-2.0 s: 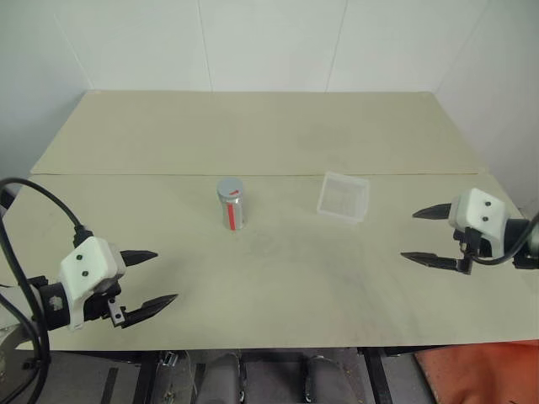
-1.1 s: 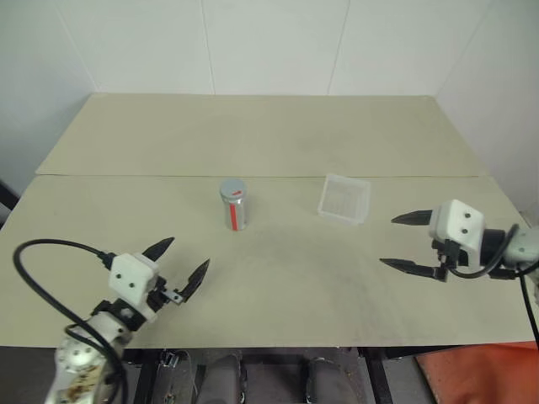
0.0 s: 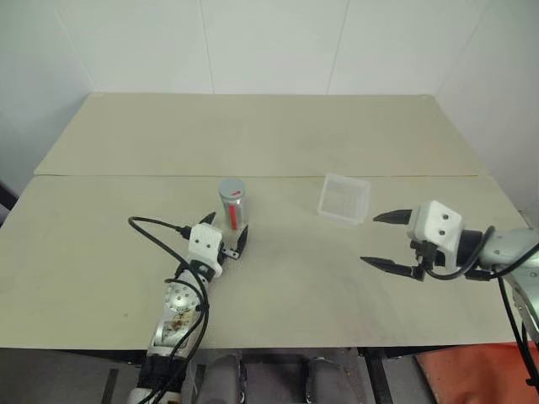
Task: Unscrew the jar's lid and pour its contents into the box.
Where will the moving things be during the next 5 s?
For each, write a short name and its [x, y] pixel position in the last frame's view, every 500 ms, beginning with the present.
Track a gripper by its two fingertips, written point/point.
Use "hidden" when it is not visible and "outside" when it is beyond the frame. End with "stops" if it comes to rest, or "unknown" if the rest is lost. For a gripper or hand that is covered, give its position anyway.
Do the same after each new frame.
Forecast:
silver jar with red stripe: [234, 210] [235, 210] [235, 209] [239, 210] [264, 213] [277, 226] [281, 224] [282, 224] [283, 225] [284, 226] [286, 237]
grey lid with red arrow: [232, 190] [233, 190] [233, 189] [241, 192] [260, 191] [277, 203] [282, 200] [283, 201] [285, 201] [286, 203] [290, 215]
left gripper: [216, 211]/[248, 225] [221, 205]/[253, 215] [225, 201]/[251, 210] [231, 202]/[249, 210] [259, 210]/[278, 218] [274, 222]/[290, 237] [278, 219]/[295, 236] [279, 219]/[295, 235] [279, 218]/[295, 235] [280, 219]/[295, 237] [282, 231]/[296, 250]
right gripper: [372, 220]/[360, 258] [373, 219]/[360, 256] [376, 216]/[363, 255] [377, 217]/[364, 255] [366, 200]/[349, 241] [322, 192]/[301, 229] [303, 183]/[280, 216] [294, 182]/[274, 211] [286, 181]/[267, 206] [281, 183]/[264, 207] [282, 195]/[270, 223]

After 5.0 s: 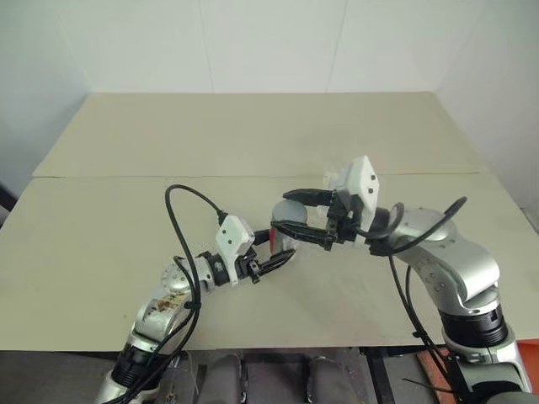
left gripper: [282, 231]/[296, 250] [284, 234]/[297, 254] [282, 234]/[295, 253] [275, 231]/[290, 250] [278, 233]/[292, 251] [282, 230]/[297, 249] [283, 226]/[298, 244] [283, 223]/[298, 241] [283, 221]/[299, 239] [284, 223]/[300, 241] [287, 229]/[301, 248]
right gripper: [282, 195]/[270, 223] [277, 199]/[275, 231] [270, 201]/[280, 233] [260, 200]/[274, 231] [259, 194]/[277, 232] [278, 187]/[289, 230] [286, 183]/[280, 227] [282, 179]/[268, 219] [281, 184]/[268, 217] [280, 189]/[270, 219] [278, 199]/[280, 231]

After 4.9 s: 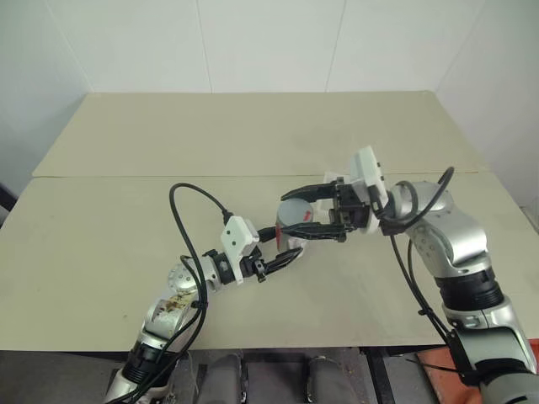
silver jar with red stripe: [291, 235] [286, 234] [281, 233] [284, 233] [289, 233] stops
grey lid with red arrow: [295, 214] [287, 213] [282, 212] [285, 212] [290, 212] stops
right gripper: [280, 198]/[280, 230] [269, 202]/[280, 234] [262, 203]/[275, 233] [275, 195]/[284, 231] [297, 183]/[298, 226] [287, 179]/[282, 224] [289, 182]/[282, 226] [294, 186]/[287, 228] [308, 186]/[299, 226] [312, 197]/[307, 239] [289, 188]/[282, 231]

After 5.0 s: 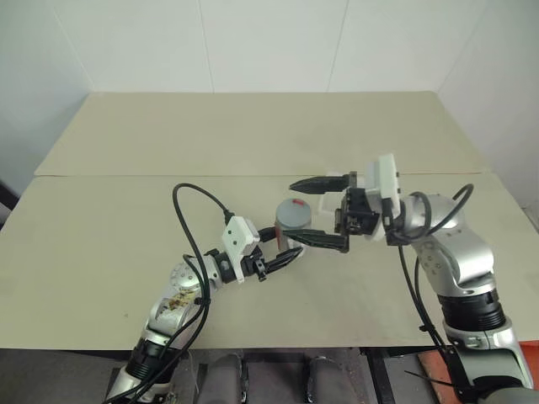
right gripper: [289, 188]/[282, 231] [291, 183]/[284, 226] [302, 184]/[293, 226] [314, 180]/[304, 221] [306, 184]/[297, 225] [297, 187]/[289, 230] [291, 188]/[281, 231] [295, 188]/[286, 229] [300, 187]/[291, 227] [311, 185]/[301, 225] [313, 185]/[304, 227]

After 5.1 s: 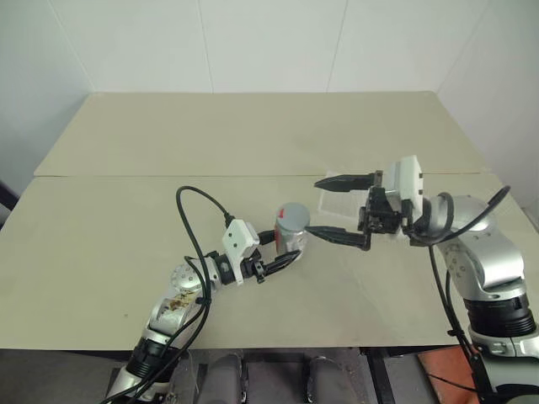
right gripper: [313, 185]/[304, 228] [285, 191]/[276, 235] [287, 190]/[278, 233] [292, 193]/[283, 235] [294, 196]/[287, 236] [293, 198]/[288, 234] [293, 200]/[289, 231] [290, 198]/[285, 230] [288, 197]/[283, 228] stops

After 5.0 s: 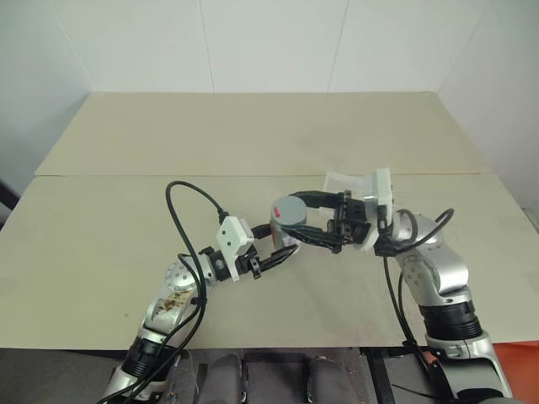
silver jar with red stripe: [286, 231] [289, 235] [290, 236] [287, 234] [287, 234] [288, 238] [282, 230] [278, 212] [280, 188] [315, 164] [338, 159]
grey lid with red arrow: [289, 212] [293, 215] [293, 217] [290, 215] [288, 209] [308, 207] [352, 230] [382, 260] [389, 263] stops
left gripper: [282, 226]/[297, 245] [285, 228]/[298, 248] [286, 229]/[299, 249] [284, 227]/[298, 247] [284, 228]/[297, 249] [284, 233]/[296, 253] [278, 226]/[291, 245] [273, 208]/[286, 228] [275, 184]/[286, 204] [310, 157]/[318, 170] [330, 133]/[324, 154]
right gripper: [286, 196]/[281, 226] [291, 199]/[286, 231] [291, 199]/[286, 231] [288, 198]/[282, 231] [287, 194]/[281, 224] [307, 193]/[298, 220] [354, 219]/[340, 239] [392, 243]/[372, 261] [414, 224]/[387, 249] [411, 216]/[379, 241] [407, 226]/[372, 247]

